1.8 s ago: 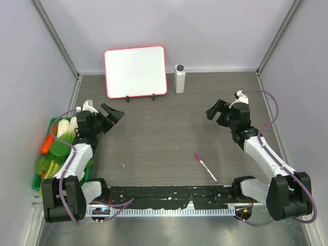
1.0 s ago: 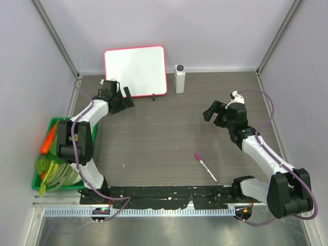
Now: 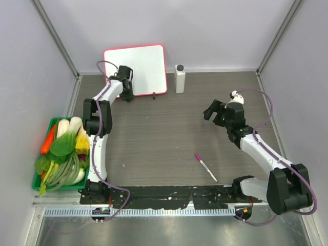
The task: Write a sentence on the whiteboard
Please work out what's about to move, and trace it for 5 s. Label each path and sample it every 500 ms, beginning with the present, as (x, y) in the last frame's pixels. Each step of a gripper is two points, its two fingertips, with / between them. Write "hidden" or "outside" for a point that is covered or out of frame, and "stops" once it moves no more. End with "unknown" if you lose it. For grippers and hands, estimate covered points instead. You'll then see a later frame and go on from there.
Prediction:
pink-framed whiteboard: (135, 71) (136, 74) (140, 87) (145, 97) (153, 104) (168, 111) (173, 115) stops
robot's left gripper: (129, 100)/(130, 100) (130, 105)/(132, 104) (135, 117)/(136, 117) (139, 129)/(141, 129) (146, 136)/(147, 136) (160, 144)/(162, 144) (164, 149)/(166, 149) (157, 158)/(175, 160) (153, 145)/(172, 149) (139, 138)/(157, 137) (146, 138)/(162, 137)
robot's right gripper: (205, 113)/(220, 118) (201, 114)/(216, 119) (197, 118)/(212, 123) (198, 118)/(212, 123) (198, 118)/(212, 123) (198, 121)/(213, 125) (199, 121)/(214, 125) (200, 122)/(215, 126) (201, 125)/(216, 128) (195, 140)/(208, 140) (196, 161)/(205, 161)

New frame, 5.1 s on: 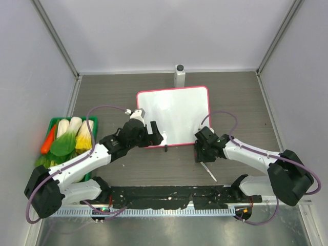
white marker with magenta cap: (206, 167) (198, 169) (187, 152) (185, 129) (188, 123) (184, 118) (170, 118) (166, 121) (170, 122) (176, 124) (181, 126)
robot's left gripper: (146, 139)/(162, 137) (142, 137)/(158, 135) (143, 136)/(158, 135) (169, 133)/(179, 134) (184, 139)/(186, 139) (183, 137)/(183, 137) (169, 137)/(169, 137) (165, 139)/(166, 139) (168, 143)/(169, 143) (173, 145)/(174, 145) (175, 147)/(175, 147)
robot's right gripper: (197, 162)/(204, 161) (197, 161)/(198, 161) (186, 143)/(187, 143) (187, 119)/(188, 119) (191, 115)/(192, 115) (185, 116)/(199, 117) (185, 127)/(201, 125) (185, 129)/(198, 127) (178, 132)/(184, 126) (172, 137)/(173, 132) (172, 139)/(172, 137)

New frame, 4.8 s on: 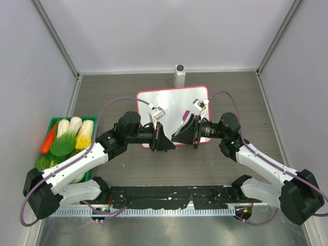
white marker with magenta cap: (180, 126) (183, 127) (186, 128) (190, 129) (191, 127) stops
robot's left gripper: (175, 146)/(175, 146) (175, 147)/(175, 147) (172, 145)/(173, 147) (161, 141)/(172, 148) (157, 137)/(170, 142) (168, 135)/(179, 142) (169, 135)/(181, 142) (154, 141)/(167, 147) (150, 141)/(165, 146) (145, 142)/(160, 144) (134, 140)/(147, 136)
robot's right gripper: (172, 139)/(172, 136) (172, 139)/(172, 138) (172, 139)/(173, 138) (182, 134)/(184, 133) (184, 131)/(186, 131) (179, 130)/(180, 130) (181, 131)/(182, 131) stops

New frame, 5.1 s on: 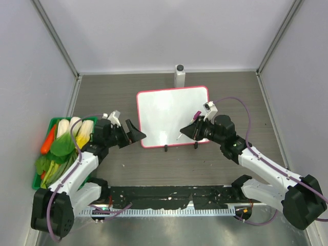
pink-framed whiteboard: (174, 117) (174, 117) (174, 117) (174, 117) (174, 117) (174, 117) (174, 117) (175, 118) (178, 119) (183, 125) (186, 128)
robot's left gripper: (134, 140)/(145, 135) (136, 137)/(146, 131) (136, 137)/(145, 130) (136, 124)/(143, 118) (143, 116)/(147, 113) (144, 118)/(148, 116) (147, 117)/(149, 116) (149, 119)/(149, 119) (152, 122)/(152, 122) (158, 132)/(158, 132) (161, 137)/(161, 137)

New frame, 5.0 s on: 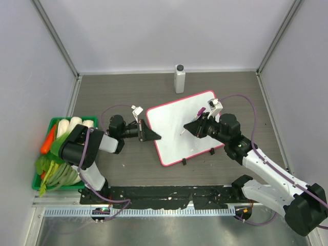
pink-framed whiteboard: (186, 128) (186, 129) (186, 129) (186, 129) (186, 129) (186, 129) (187, 128) (188, 128) (189, 133) (191, 138) (192, 141)
robot's left gripper: (161, 137)/(161, 137) (161, 138)/(162, 139) (153, 132)/(160, 134) (137, 124)/(150, 125) (137, 122)/(150, 121) (148, 119)/(157, 118) (159, 121)/(160, 121) (160, 122)/(161, 122) (161, 122)/(161, 122) (163, 130)/(163, 131) (155, 128)/(161, 133)

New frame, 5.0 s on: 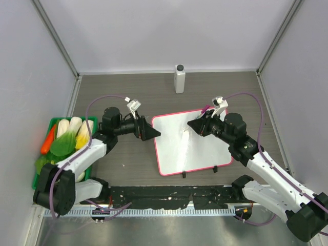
white marker with magenta cap: (197, 118) (197, 118) (196, 118) (195, 117) (195, 115) (195, 114) (194, 114) (194, 114) (192, 114) (188, 117) (182, 117)
robot's left gripper: (154, 127)/(160, 133) (139, 125)/(150, 130) (139, 128)/(150, 130) (146, 129)/(155, 129) (156, 130)/(160, 131) (160, 132)/(160, 132) stops
robot's right gripper: (189, 123)/(191, 122) (189, 123)/(190, 122) (188, 122)/(190, 122) (187, 122)/(189, 121) (188, 119)/(189, 118) (187, 119)/(188, 119) (186, 118)/(188, 118) (186, 117)/(187, 117) (185, 118)/(186, 117) (181, 121)/(182, 120) (175, 122)/(177, 121)

